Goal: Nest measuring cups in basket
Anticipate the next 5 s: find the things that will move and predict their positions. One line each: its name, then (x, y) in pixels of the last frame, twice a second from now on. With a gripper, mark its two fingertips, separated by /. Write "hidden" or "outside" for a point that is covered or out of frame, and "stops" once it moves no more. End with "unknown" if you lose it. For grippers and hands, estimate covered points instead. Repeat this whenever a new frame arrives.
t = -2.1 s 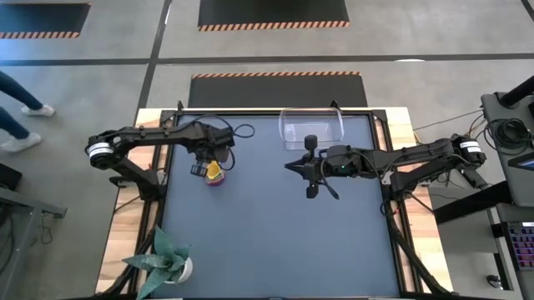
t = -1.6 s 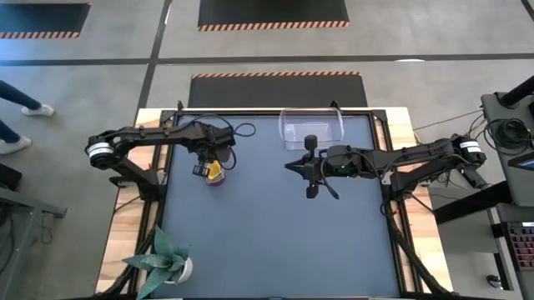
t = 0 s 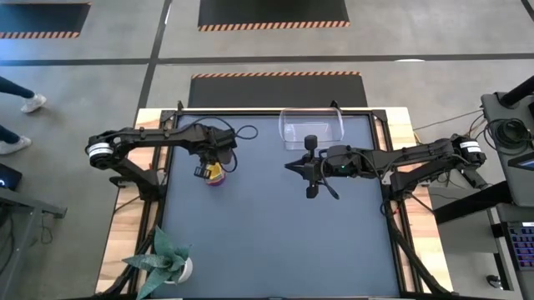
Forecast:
robot's left gripper: (214, 158)/(214, 158) (215, 158)/(215, 158) (215, 158)/(215, 158) (218, 153)/(218, 153) (241, 155)/(241, 155) (240, 160)/(240, 160) (233, 157)/(233, 157) (231, 156)/(231, 156) (233, 155)/(233, 155) (248, 159)/(248, 159) (240, 174)/(240, 174)

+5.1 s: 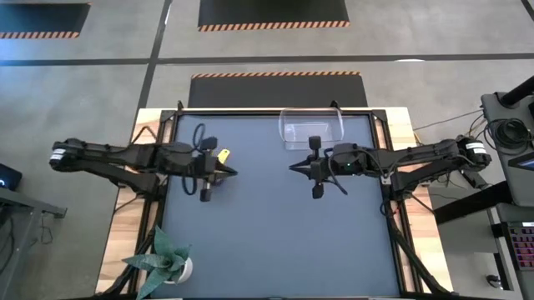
robot's left gripper: (237, 174)/(237, 174) (221, 172)/(221, 172) (213, 173)/(213, 173) (206, 171)/(206, 171) (205, 159)/(205, 159) (212, 169)/(212, 171) (215, 173)/(217, 186) (216, 174)/(219, 185) (218, 177)/(219, 184) (219, 179)/(219, 183) (223, 176)/(224, 181)
robot's right gripper: (289, 168)/(289, 168) (298, 167)/(298, 167) (313, 163)/(313, 163) (323, 160)/(323, 160) stops

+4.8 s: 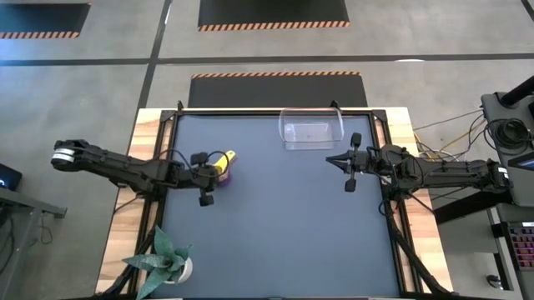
yellow measuring cup: (220, 164) (222, 164) (222, 167) (223, 167) (223, 167) (223, 167) (223, 166) (224, 167) (224, 167) (228, 165) (231, 163)
robot's right gripper: (325, 159)/(325, 159) (325, 159)/(325, 159) (325, 159)/(325, 159) (324, 157)/(324, 157) (311, 155)/(311, 155) stops

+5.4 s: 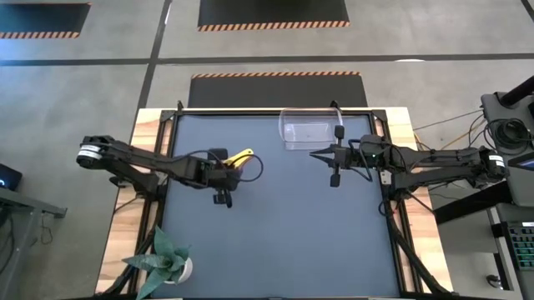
yellow measuring cup: (234, 161) (249, 150) (272, 137) (288, 126) (301, 118) (311, 113) (313, 116) (311, 122) stops
gray measuring cup: (234, 163) (249, 152) (271, 139) (287, 128) (300, 121) (310, 116) (312, 118) (310, 124) stops
red measuring cup: (234, 166) (249, 155) (271, 142) (287, 130) (300, 122) (310, 118) (312, 120) (310, 126) stops
purple measuring cup: (234, 168) (249, 158) (271, 144) (287, 133) (300, 125) (310, 121) (313, 122) (310, 128) stops
robot's left gripper: (232, 173)/(232, 177) (245, 162)/(245, 166) (264, 148)/(263, 152) (278, 133)/(277, 137) (292, 128)/(291, 132) (302, 124)/(301, 127) (307, 125)/(306, 129) (304, 131)/(303, 134) stops
robot's right gripper: (309, 154)/(309, 154) (316, 154)/(316, 153) (321, 157)/(321, 157) (325, 159)/(325, 159) stops

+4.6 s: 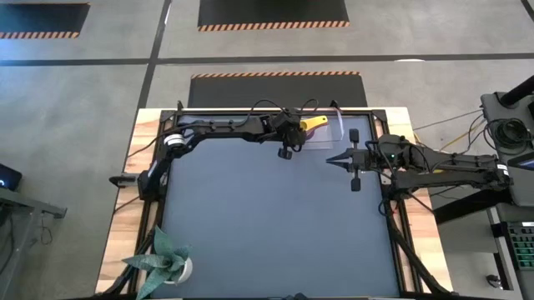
yellow measuring cup: (310, 123) (310, 123) (309, 123) (311, 118) (315, 114) (319, 108) (318, 108) (315, 118) (310, 122) stops
gray measuring cup: (310, 126) (309, 125) (308, 125) (310, 121) (315, 116) (318, 111) (317, 111) (314, 120) (310, 125) stops
red measuring cup: (310, 127) (309, 127) (308, 127) (310, 123) (315, 119) (318, 113) (317, 113) (314, 122) (310, 127) stops
purple measuring cup: (309, 130) (308, 130) (307, 129) (310, 126) (314, 122) (318, 117) (317, 117) (313, 124) (309, 129) stops
robot's left gripper: (303, 133)/(302, 137) (303, 133)/(302, 137) (302, 134)/(301, 137) (301, 129)/(300, 132) (307, 126)/(306, 130) (311, 119)/(310, 122) (310, 118)/(309, 122) (307, 126)/(306, 130) (303, 131)/(301, 134) stops

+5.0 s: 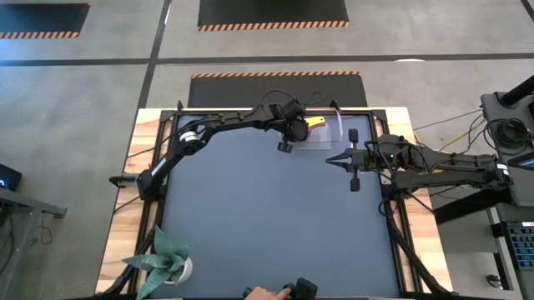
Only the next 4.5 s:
robot's left gripper: (301, 131)/(300, 135) (302, 130)/(301, 136) (304, 129)/(302, 136) (297, 151)/(296, 153) (261, 162)/(261, 162) (219, 163)/(219, 163) (199, 160)/(199, 160) (197, 162)/(197, 162) (208, 170)/(208, 170) (212, 172)/(212, 172)
robot's right gripper: (325, 161)/(325, 161) (325, 161)/(325, 161) (325, 162)/(325, 162) (325, 165)/(325, 165) (326, 166)/(326, 166) (329, 166)/(329, 166) (335, 165)/(335, 165) (347, 164)/(347, 164) (338, 170)/(338, 170) (335, 169)/(335, 169)

